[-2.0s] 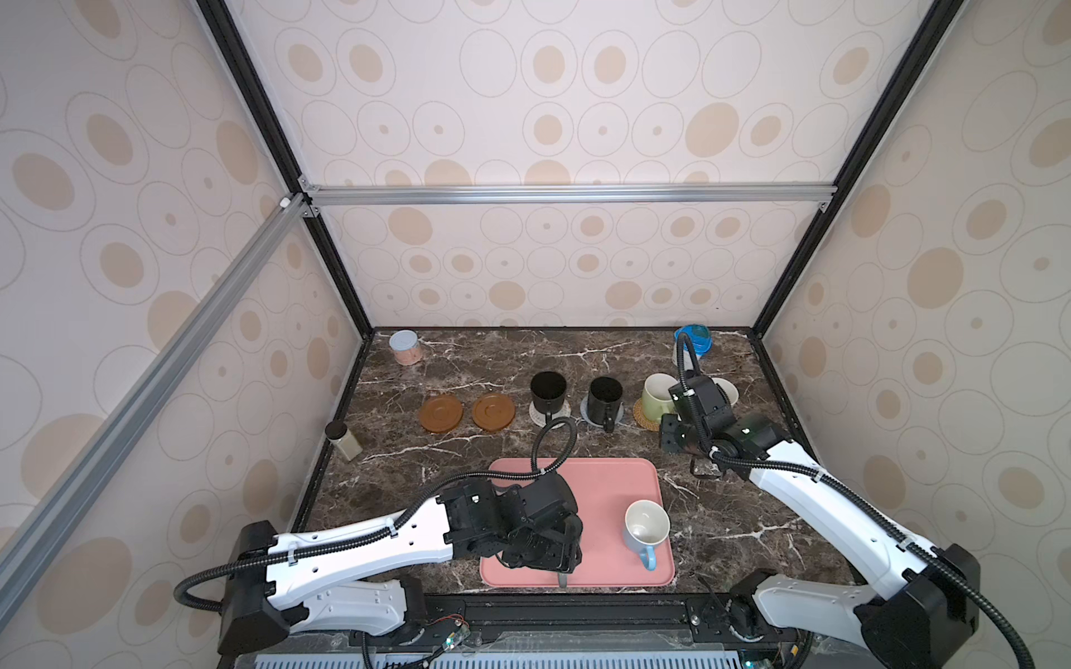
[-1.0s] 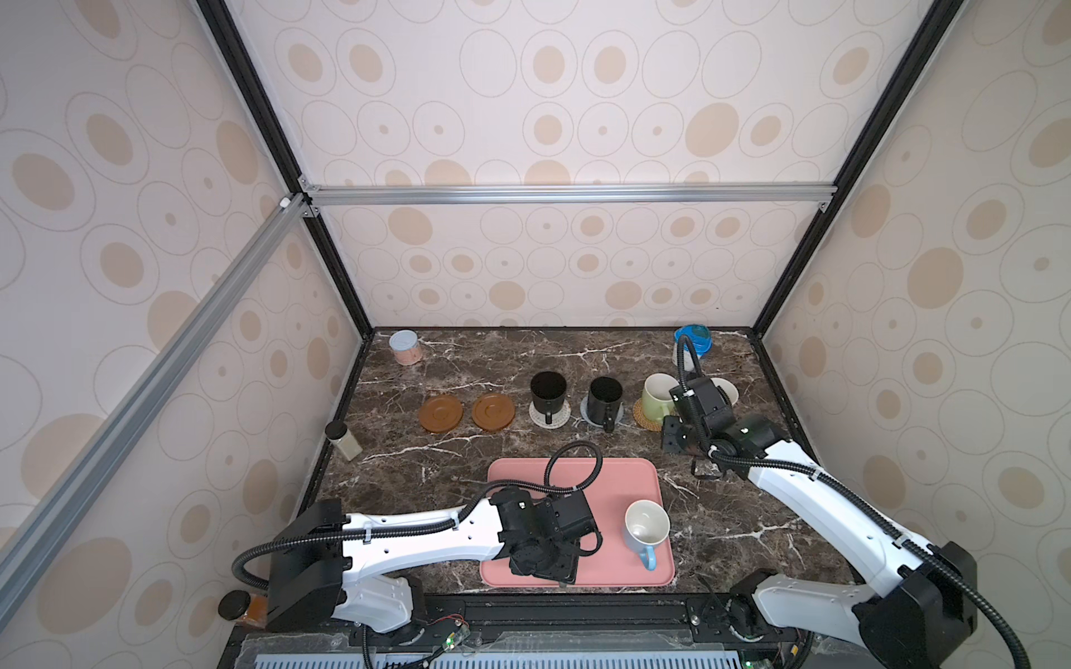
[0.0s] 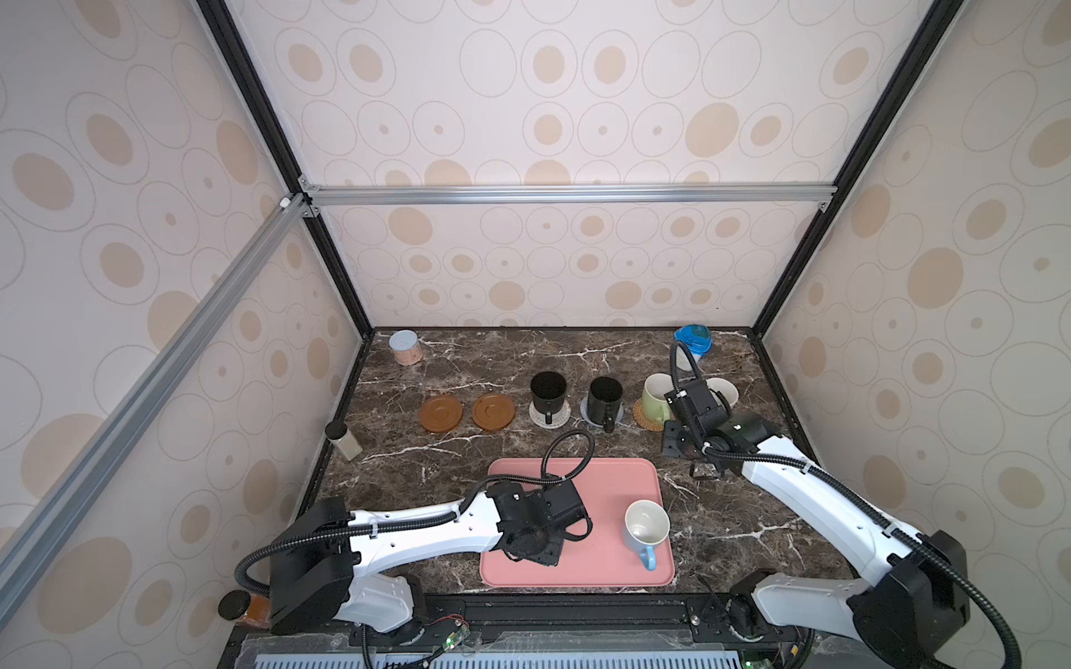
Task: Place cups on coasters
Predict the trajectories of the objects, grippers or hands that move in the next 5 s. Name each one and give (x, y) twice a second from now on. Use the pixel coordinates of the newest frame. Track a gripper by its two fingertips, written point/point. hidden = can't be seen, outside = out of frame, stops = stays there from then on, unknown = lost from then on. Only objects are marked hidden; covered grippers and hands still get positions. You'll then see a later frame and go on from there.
left gripper: (549, 522)/(562, 537) (551, 517)/(566, 532) (554, 513)/(569, 529) (553, 509)/(568, 524) (551, 505)/(566, 520) (542, 497)/(559, 510) (524, 473)/(541, 485) (510, 460)/(527, 470) (500, 439)/(516, 447) (489, 418)/(505, 424) (481, 403)/(497, 409)

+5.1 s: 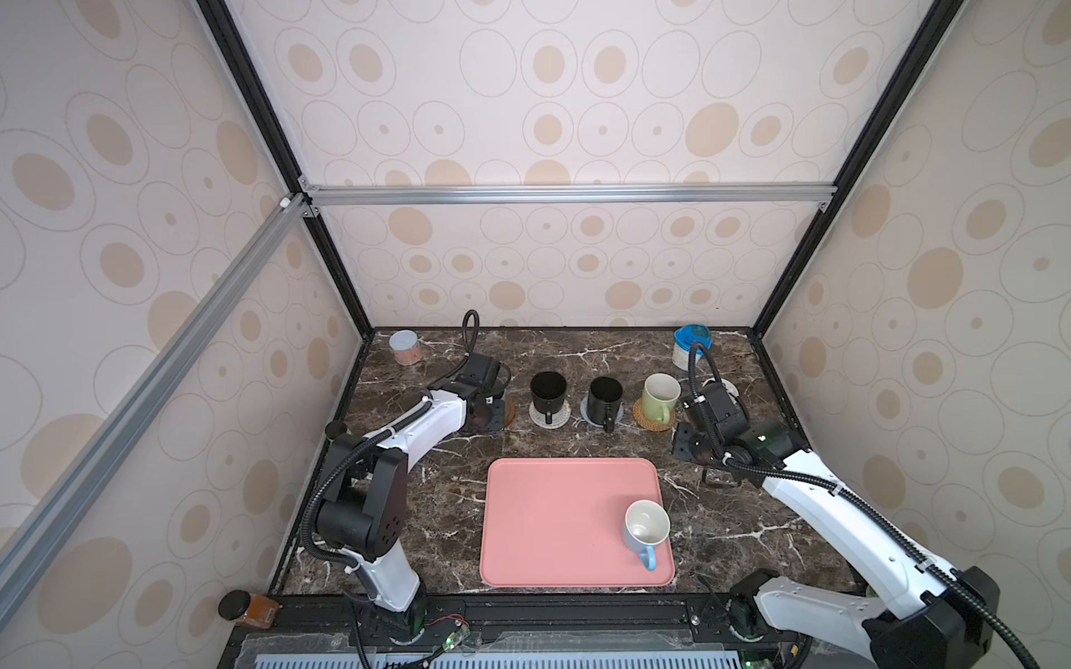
left gripper: (480, 401)/(495, 406) (479, 398)/(494, 403) (479, 400)/(494, 405) (477, 397)/(496, 403) (475, 394)/(498, 401) (471, 393)/(496, 399) (471, 394)/(498, 401) (500, 406)/(525, 418) (535, 435)/(559, 450) (607, 492)/(624, 517) (648, 522)/(654, 550)
right gripper: (693, 440)/(715, 432) (696, 443)/(718, 435) (698, 445)/(720, 437) (698, 445)/(720, 437) (698, 445)/(720, 437) (698, 447)/(720, 438) (697, 446)/(719, 438) (695, 445)/(717, 437) (693, 442)/(715, 433) (694, 438)/(716, 430) (716, 435)/(738, 428)

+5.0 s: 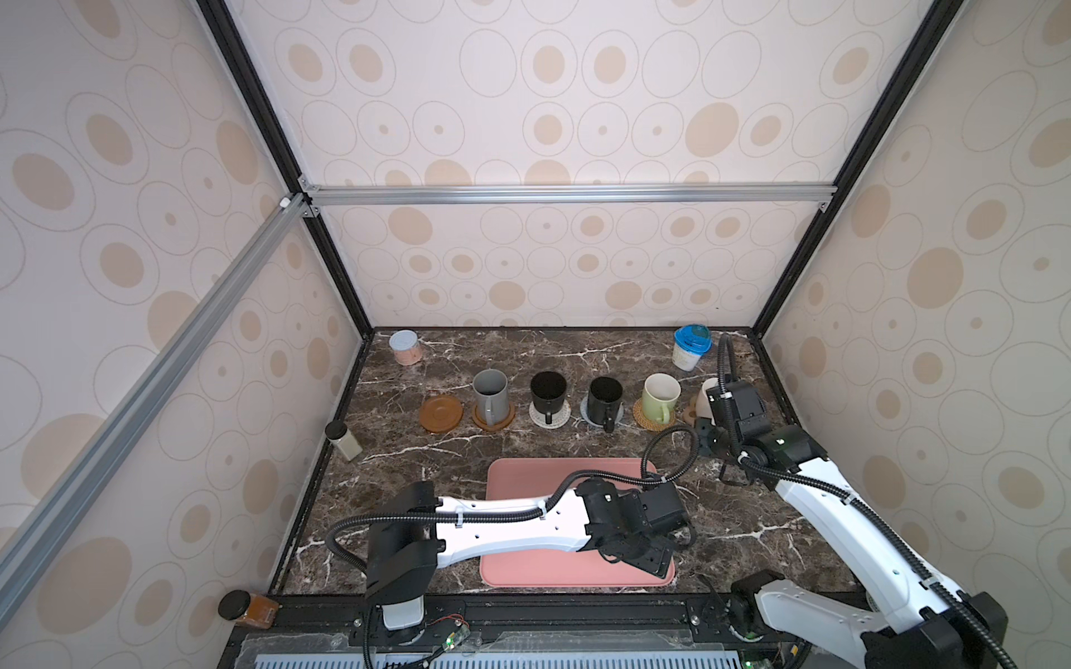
light blue mug: hidden hidden hidden hidden hidden hidden hidden (539, 457) (500, 439) (471, 421) (446, 412)
left gripper: (648, 522)/(654, 550) (656, 525)/(659, 552) (654, 527)/(657, 549) (652, 529)/(655, 547) (650, 528)/(653, 543) (643, 525)/(649, 540) (597, 495)/(607, 507) (530, 468)/(542, 477) (491, 449)/(503, 456) (459, 431)/(472, 437) (433, 418)/(446, 423)
right gripper: (716, 435)/(738, 428) (731, 438)/(753, 432) stops

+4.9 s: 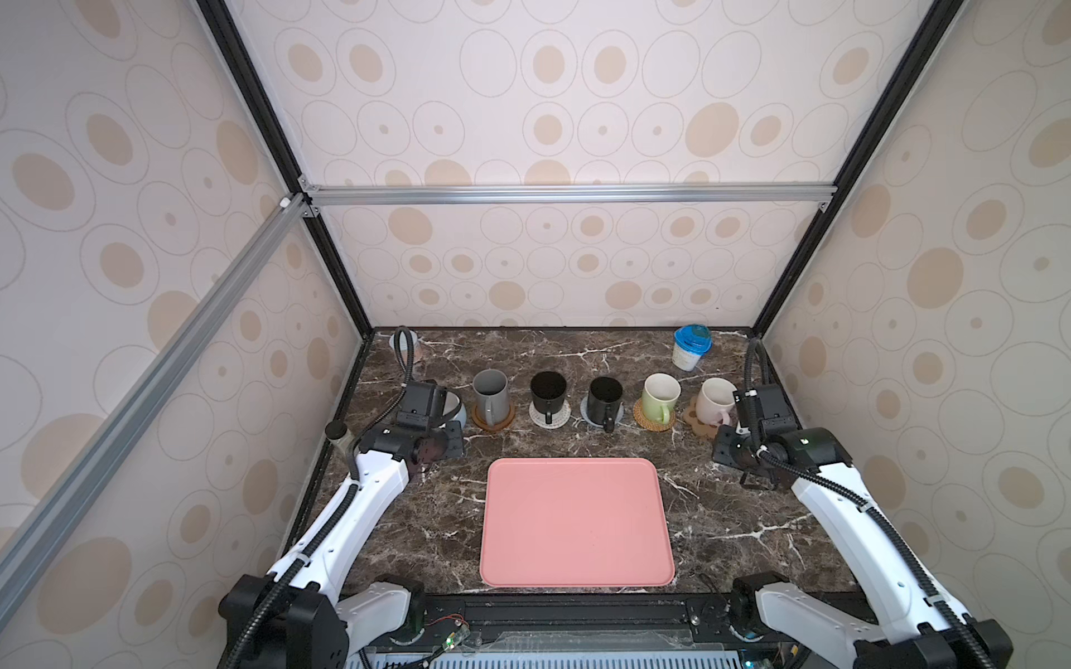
left gripper: (433, 420)/(447, 425) (430, 412)/(443, 417) (427, 404)/(440, 409) (423, 396)/(437, 401) (422, 396)/(435, 401) (421, 396)/(436, 401) (417, 392)/(438, 397) (413, 390)/(437, 395) (413, 393)/(437, 398) (412, 394)/(435, 399) (402, 411)/(427, 416)
right gripper: (733, 442)/(755, 435) (737, 444)/(759, 438) (741, 447)/(763, 442) (745, 450)/(766, 445) (747, 453)/(769, 448) (750, 456)/(772, 451) (753, 459)/(775, 454) stops

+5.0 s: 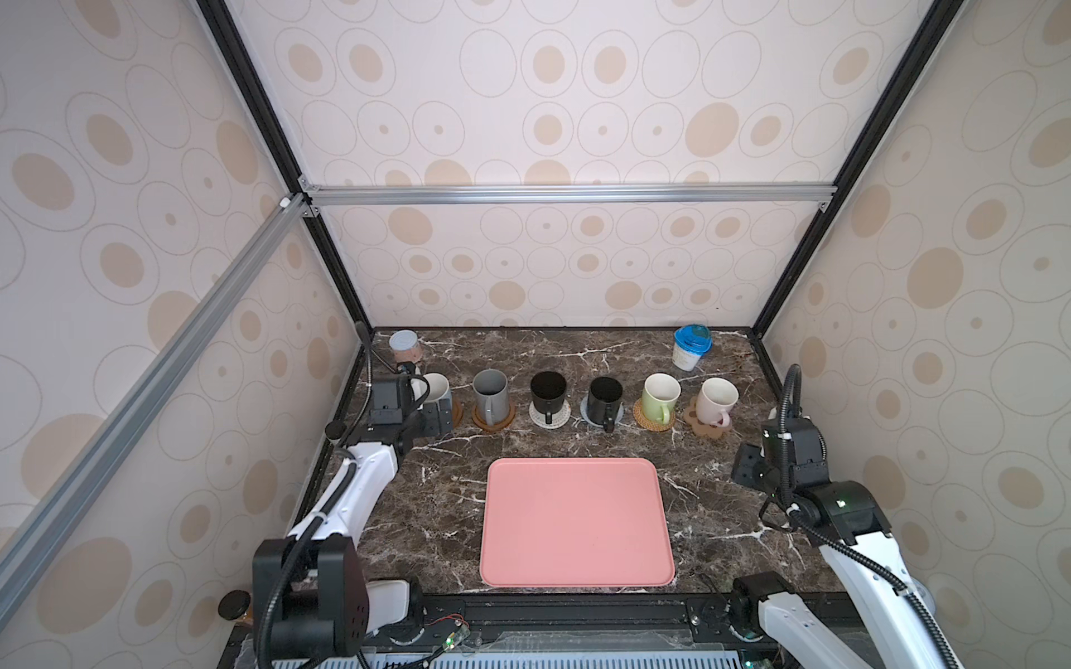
left gripper: (402, 411)/(427, 416) (392, 435)/(412, 435) (398, 421)/(418, 421) (405, 419)/(424, 419) stops
right gripper: (758, 460)/(780, 457) (746, 430)/(765, 432) (725, 420)/(743, 421) (719, 413)/(737, 414) (715, 409)/(733, 410) stops

